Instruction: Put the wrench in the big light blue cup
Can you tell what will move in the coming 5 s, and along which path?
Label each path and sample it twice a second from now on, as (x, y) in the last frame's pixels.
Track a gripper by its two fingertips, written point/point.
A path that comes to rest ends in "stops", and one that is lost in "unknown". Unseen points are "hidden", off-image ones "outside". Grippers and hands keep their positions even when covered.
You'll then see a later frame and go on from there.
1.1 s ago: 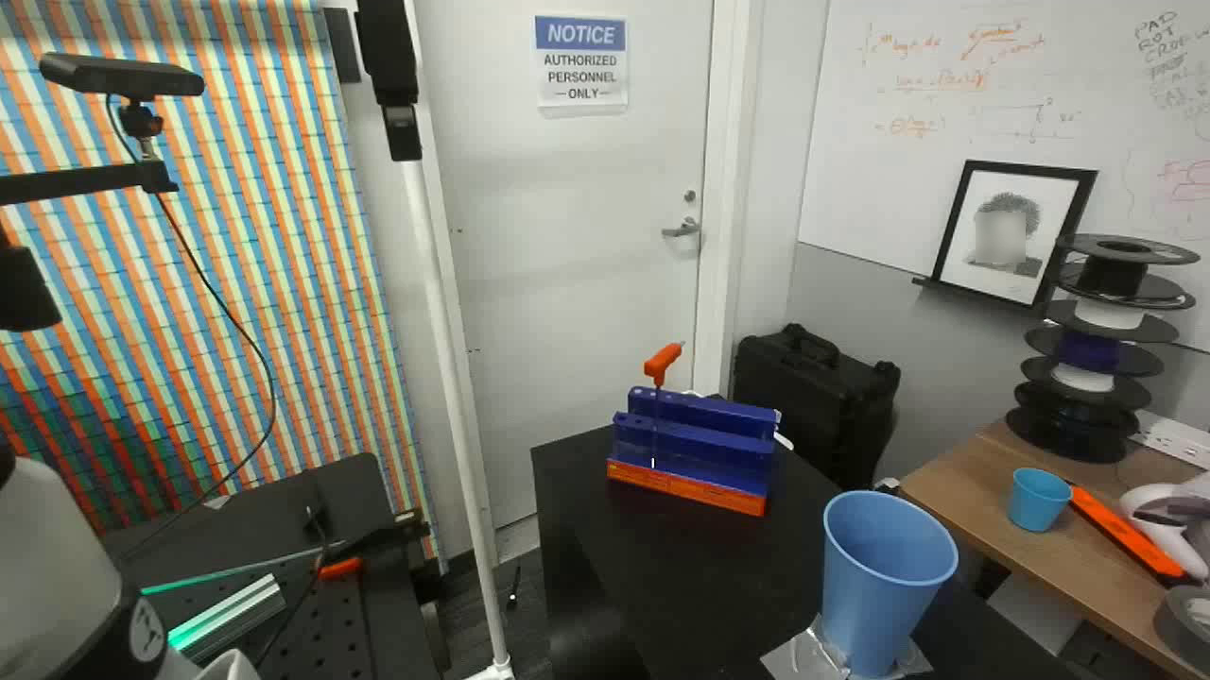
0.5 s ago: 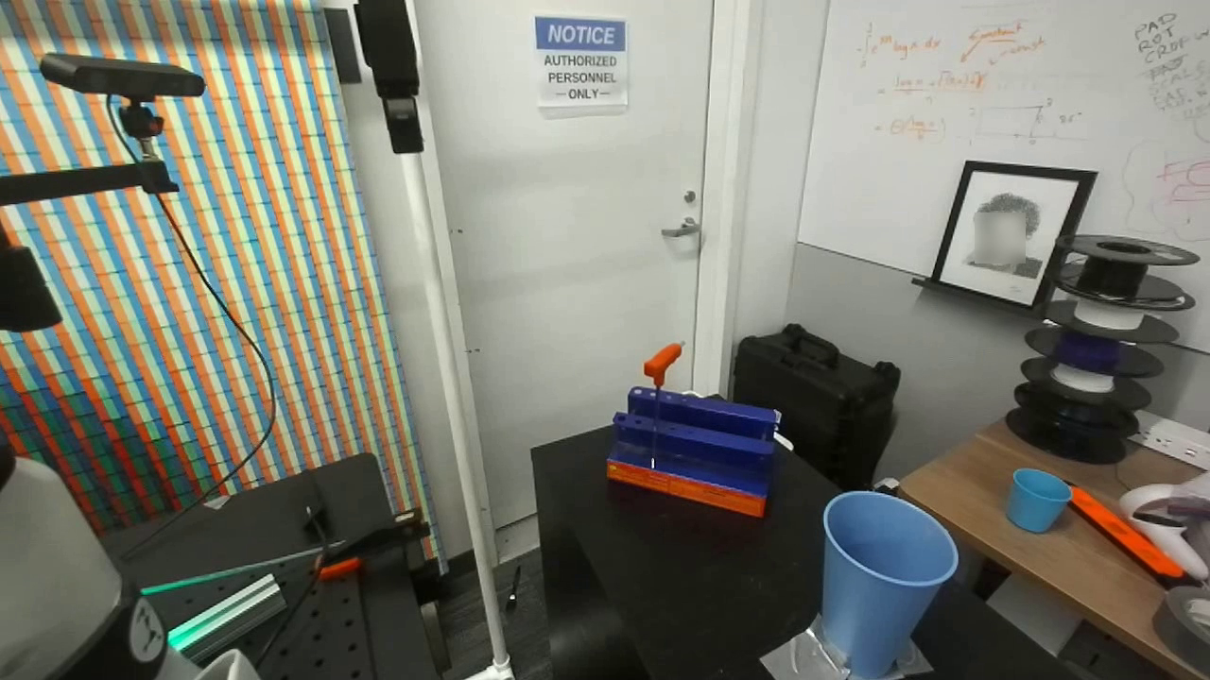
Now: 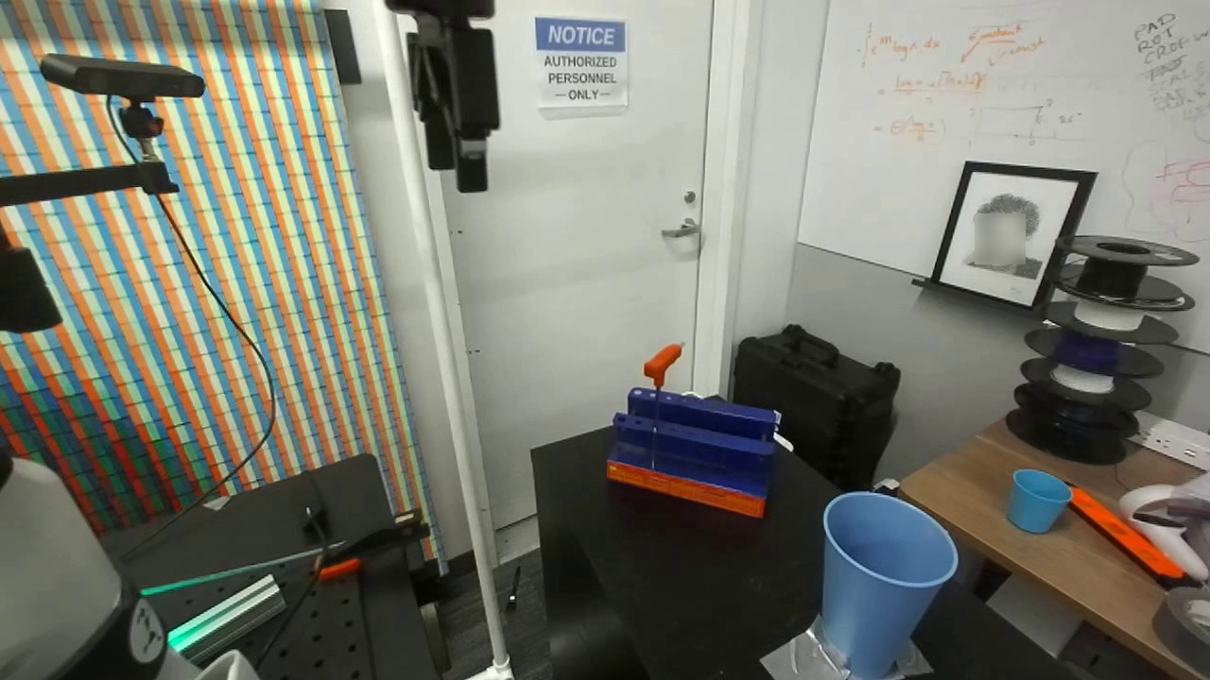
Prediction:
orange T-handle wrench: (660, 395) (660, 395) (660, 395) (661, 396) (669, 396) (666, 343) (737, 308) (839, 353) (850, 462) (837, 536) (851, 535)
gripper: (475, 190)/(445, 171) (652, 281)/(590, 254) (697, 343)/(634, 314) (678, 391)/(638, 372) (675, 388)/(660, 383) (671, 325)/(656, 322) (719, 250)/(701, 250) (860, 327)/(835, 323) (848, 438)/(828, 428) (802, 474)/(768, 445) (759, 334)/(697, 284)

